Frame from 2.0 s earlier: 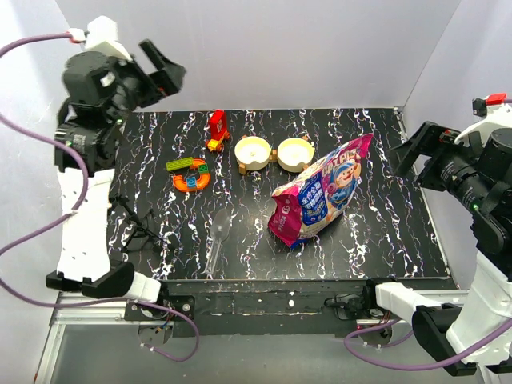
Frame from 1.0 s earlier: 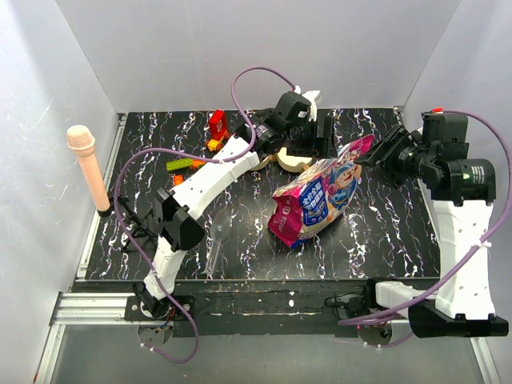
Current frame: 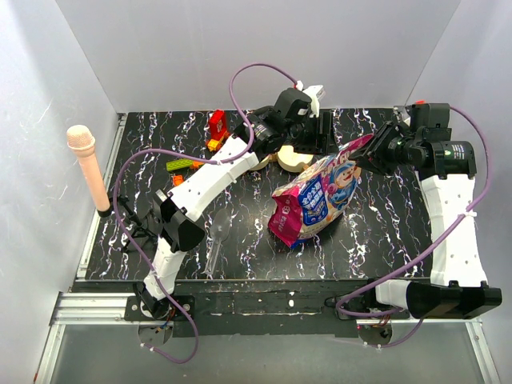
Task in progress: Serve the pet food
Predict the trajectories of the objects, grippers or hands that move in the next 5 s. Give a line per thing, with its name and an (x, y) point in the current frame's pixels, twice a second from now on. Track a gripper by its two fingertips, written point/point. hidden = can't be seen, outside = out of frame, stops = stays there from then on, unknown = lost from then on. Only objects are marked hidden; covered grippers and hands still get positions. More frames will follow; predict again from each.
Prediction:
robot's left gripper: (321, 151)/(338, 152) (326, 151)/(336, 152) (326, 151)/(332, 153) (325, 154)/(331, 155) (323, 157)/(336, 160) (318, 155)/(336, 159) (320, 154)/(332, 157) (311, 154)/(336, 160) (311, 157)/(337, 164) (321, 160)/(333, 164) (328, 161)/(329, 161)
robot's right gripper: (351, 156)/(357, 162) (343, 155)/(349, 161) (339, 152)/(345, 159) (337, 154)/(338, 156) (336, 155)/(336, 155) (337, 156)/(337, 156) (337, 157)/(337, 157) (338, 158)/(338, 158) (338, 158)/(338, 158) (338, 159)/(338, 159) (345, 166)/(345, 166)

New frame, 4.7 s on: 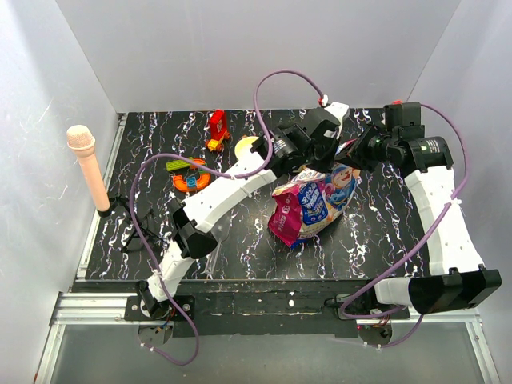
robot's right gripper: (338, 159)/(338, 159) (350, 183)/(350, 183) (344, 150)/(348, 155) (337, 152)/(341, 158) (336, 151)/(341, 157) (336, 151)/(340, 155) (334, 156)/(338, 161) (337, 148)/(342, 153) (335, 151)/(338, 156) (334, 151)/(338, 156) (333, 153)/(333, 153)

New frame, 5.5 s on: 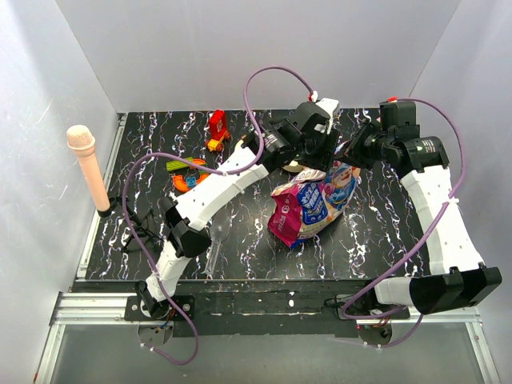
pink and blue pet food bag: (315, 198) (315, 198) (315, 198) (315, 198) (317, 196) (318, 194) (318, 195) (317, 197) (317, 198) (318, 198) (331, 197)
robot's left gripper: (317, 159)/(331, 164) (317, 143)/(333, 147) (319, 150)/(334, 154) (321, 154)/(331, 157) (322, 159)/(329, 161) (325, 156)/(326, 157) (333, 156)/(334, 156) (318, 152)/(320, 152) (307, 151)/(337, 158) (313, 173)/(335, 178) (309, 160)/(310, 160)
robot's right gripper: (336, 157)/(336, 157) (334, 157)/(334, 157) (335, 157)/(335, 157) (336, 158)/(336, 158) (339, 162)/(339, 162) (358, 177)/(358, 177) (338, 174)/(347, 182) (343, 185)/(343, 185) (345, 189)/(345, 189) (346, 190)/(346, 190) (370, 182)/(370, 182)

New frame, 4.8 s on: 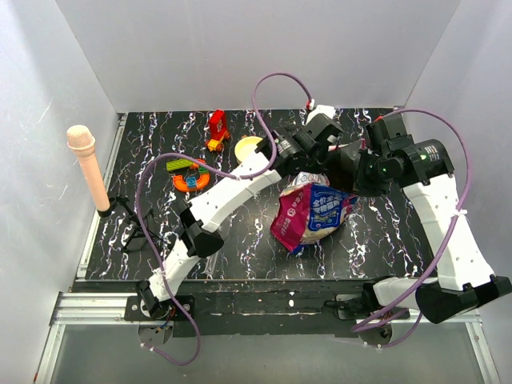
pink and blue pet food bag: (319, 198) (347, 196) (336, 202) (334, 202) (338, 202) (351, 205) (350, 206) (344, 204) (338, 202) (334, 205) (333, 207)
robot's left gripper: (315, 164)/(316, 164) (318, 165)/(319, 165) (302, 181)/(304, 181) (308, 180)/(309, 180) (304, 180)/(306, 180) (312, 152)/(328, 154) (313, 174)/(318, 175) (332, 152)/(333, 152) (311, 150)/(318, 150) (308, 173)/(311, 173) (320, 192)/(321, 192)
robot's right gripper: (356, 192)/(356, 192) (382, 164)/(382, 164) (354, 176)/(358, 177) (346, 169)/(374, 179) (378, 180)/(378, 180) (377, 169)/(377, 169) (369, 169)/(369, 169) (383, 164)/(383, 164) (352, 164)/(352, 164) (342, 176)/(342, 176) (343, 176)/(343, 176)

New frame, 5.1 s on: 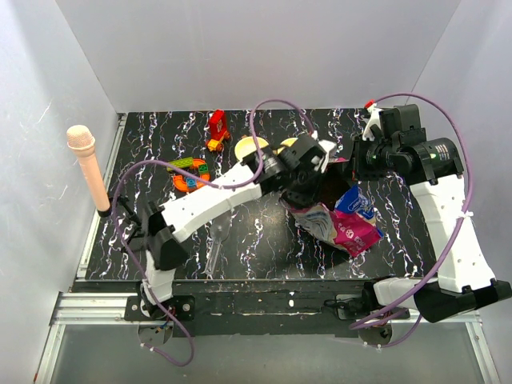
pink and blue pet food bag: (333, 207) (333, 208) (327, 210) (331, 209) (345, 208) (339, 209) (329, 213) (330, 219) stops
clear plastic scoop: (218, 238) (218, 238) (218, 238) (218, 238) (218, 238) (218, 238) (218, 238) (218, 238) (218, 238) (220, 237) (236, 232)
robot's left gripper: (316, 206)/(317, 206) (304, 214)/(306, 216) (252, 193)/(254, 192) (295, 226)/(296, 226) (317, 205)/(318, 204) (286, 188)/(290, 187) (227, 213)/(246, 212) (201, 233)/(228, 230) (205, 254)/(219, 254) (214, 255)/(223, 256) (256, 247)/(257, 247)
robot's right gripper: (343, 175)/(343, 175) (336, 180)/(336, 180) (330, 185)/(330, 185) (335, 180)/(335, 180) (337, 181)/(337, 181) (331, 179)/(331, 179) (303, 200)/(303, 200) (318, 212)/(318, 212) (322, 207)/(322, 207) (325, 206)/(325, 206) (330, 207)/(330, 207)

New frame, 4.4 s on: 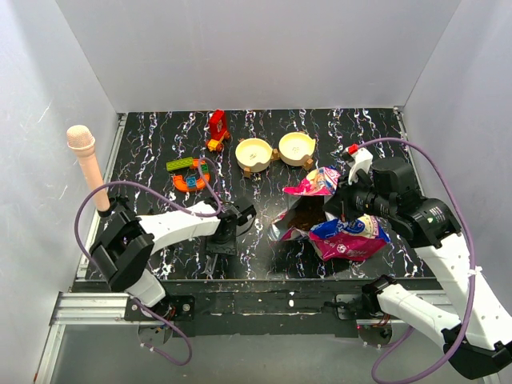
clear plastic scoop: (218, 238) (233, 233) (249, 228) (263, 225) (262, 231) (261, 233) (263, 237) (262, 236) (261, 231) stops
robot's left gripper: (212, 256)/(223, 256) (244, 248)/(246, 249) (263, 238)/(264, 238) (247, 238)/(254, 235) (244, 223)/(255, 226) (239, 230)/(250, 236) (250, 213)/(261, 217) (242, 222)/(254, 223) (241, 236)/(256, 236) (247, 239)/(264, 245) (258, 237)/(264, 239)

